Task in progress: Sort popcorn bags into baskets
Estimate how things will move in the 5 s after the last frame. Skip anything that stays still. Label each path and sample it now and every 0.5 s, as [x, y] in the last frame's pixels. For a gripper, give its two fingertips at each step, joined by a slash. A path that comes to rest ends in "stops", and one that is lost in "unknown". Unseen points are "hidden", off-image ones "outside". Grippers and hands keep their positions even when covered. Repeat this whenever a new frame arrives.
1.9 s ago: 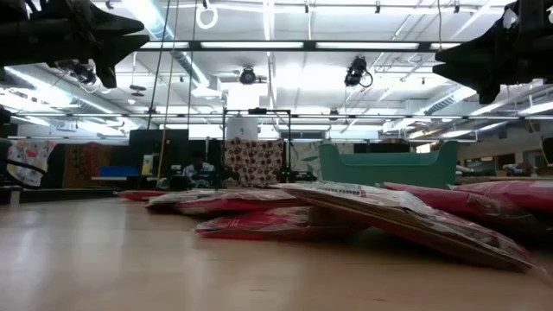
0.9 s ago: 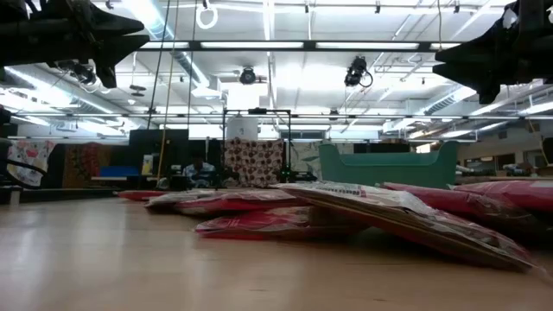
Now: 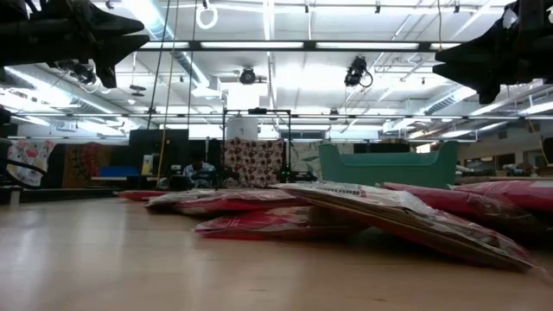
robot's left gripper: [148, 38]/[144, 26] [144, 21]/[139, 9] [158, 36]/[154, 25] [174, 47]/[169, 38] [174, 41]/[169, 31] [171, 38]/[165, 29] outside [164, 6]/outside stops
robot's right gripper: [433, 59]/[432, 71] [434, 49]/[432, 62] [432, 41]/[431, 55] [403, 47]/[404, 60] [358, 73]/[362, 85] [320, 61]/[329, 71] [429, 126]/[437, 130] [544, 151]/outside [551, 202]/outside outside outside

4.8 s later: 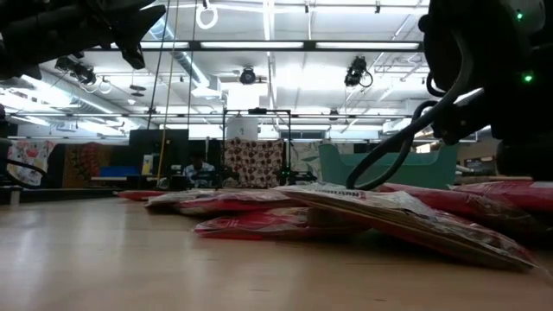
red popcorn bag: hidden hidden hidden hidden hidden hidden hidden [418, 127] [397, 143] [377, 159] hidden
robot's right gripper: outside [500, 137]/[500, 137] [462, 123]/[464, 121] [479, 182]/[489, 168] [512, 211]/[517, 192] [542, 212]/[542, 206] [480, 156]/[481, 152] [380, 111]/[381, 107] [370, 124]/[370, 119] [363, 157]/[363, 153] [362, 162]/[362, 156]

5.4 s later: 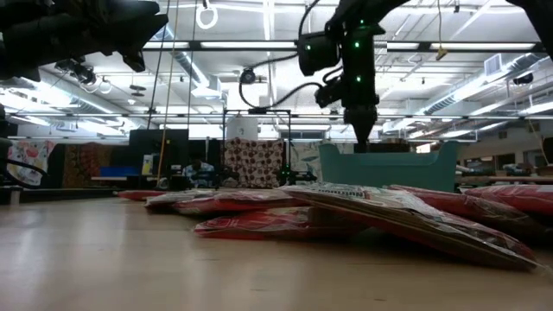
red popcorn bag: [157, 195] [157, 195] [157, 195] [157, 195] [157, 195] [157, 195] [157, 195] [158, 196] [160, 194] [162, 190] [195, 160]
robot's left gripper: [167, 18]/[160, 7] [167, 19]/[161, 9] [169, 42]/[162, 31] [176, 76]/[169, 66] [164, 129]/[156, 125] [166, 153]/[166, 157] [156, 182]/[157, 189] [164, 184]/[160, 194] [157, 198]/[154, 205] [156, 196]/[156, 197] [194, 150]/[194, 150]
robot's right gripper: [362, 144]/[362, 136] [346, 118]/[349, 111] [308, 95]/[313, 95] [300, 104]/[304, 109] [320, 112]/[323, 106] [313, 129]/[316, 122] [297, 119]/[299, 112] [284, 113]/[287, 108] [283, 109]/[286, 104] [282, 112]/[286, 107] [267, 103]/[271, 96]

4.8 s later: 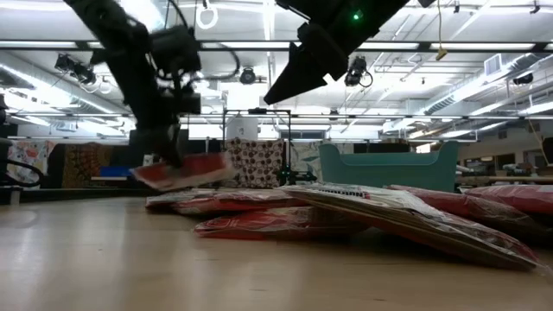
red popcorn bag: [184, 172] [217, 136] [242, 107] [263, 116] [288, 86] [315, 100] [342, 122] [361, 142] [382, 155] hidden hidden
robot's left gripper: [181, 164]/[181, 165] [209, 130]/[209, 130] [228, 101]/[227, 101] [229, 81]/[226, 84] [200, 79]/[196, 77] [183, 59]/[173, 49] [183, 57]/[173, 48] [185, 55]/[175, 46] [183, 58]/[174, 48] [168, 106]/[154, 97] [171, 157]/[156, 163]
robot's right gripper: [267, 101]/[271, 96] [267, 104]/[270, 92] [269, 102]/[270, 94] [283, 108]/[283, 106] [305, 73]/[305, 72] [334, 83]/[333, 81] [366, 101]/[364, 98] [367, 132]/[365, 130] [404, 129]/[391, 120] [377, 105]/[371, 92] [349, 85]/[350, 72]

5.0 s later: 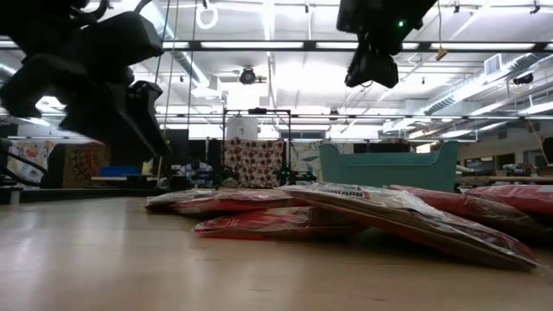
red popcorn bag: [197, 200] [197, 200] [200, 200] [206, 171] [213, 142] [229, 128] [244, 114] [279, 98] [323, 82] [342, 81] [377, 105]
robot's left gripper: [171, 155]/[157, 160] [180, 181]/[162, 203] [175, 201]/[167, 215] [171, 162]/[171, 162] [195, 77]/[195, 77] [212, 35]/[212, 35] [217, 25]/[216, 24] [206, 21]/[201, 11] [193, 22]/[188, 12] [192, 26]/[187, 17] [188, 36]/[183, 27]
robot's right gripper: [350, 86]/[350, 73] [343, 78]/[345, 67] [329, 79]/[330, 71] [284, 84]/[282, 74] [245, 53]/[246, 49] [241, 50]/[242, 49] [242, 55]/[243, 55] [281, 69]/[281, 68] [315, 54]/[316, 53] [331, 56]/[332, 55] [358, 83]/[359, 82]

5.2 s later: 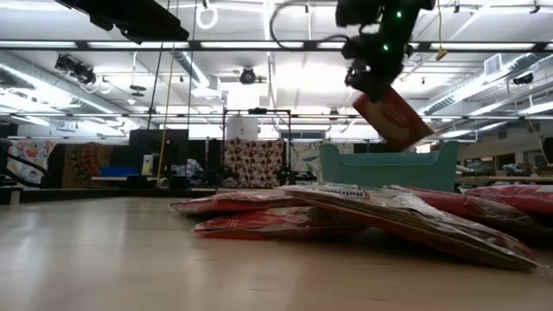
red popcorn bag: [393, 117] [408, 152] hidden hidden hidden hidden hidden hidden hidden hidden hidden
red popcorn bag: [243, 203] [243, 203] [243, 203] [243, 203] [243, 203] [243, 203] [243, 203] [245, 186] [250, 145] [255, 103] [257, 78]
robot's left gripper: [188, 36]/[183, 27] [189, 36]/[183, 27] [190, 46]/[183, 37] [191, 100]/[182, 98] [182, 130]/[169, 130] [189, 146]/[170, 156] [194, 154]/[163, 173] [207, 198]/[185, 222] [185, 206]/[184, 207] [204, 114]/[204, 114] [224, 79]/[224, 79]
robot's right gripper: [375, 102]/[376, 101] [390, 136]/[393, 132] [356, 117]/[362, 112] [331, 95]/[337, 98] [314, 69]/[319, 77] [323, 50]/[328, 60] [331, 49]/[337, 59] [335, 62]/[340, 72] [319, 34]/[319, 49] [310, 20]/[309, 33] outside

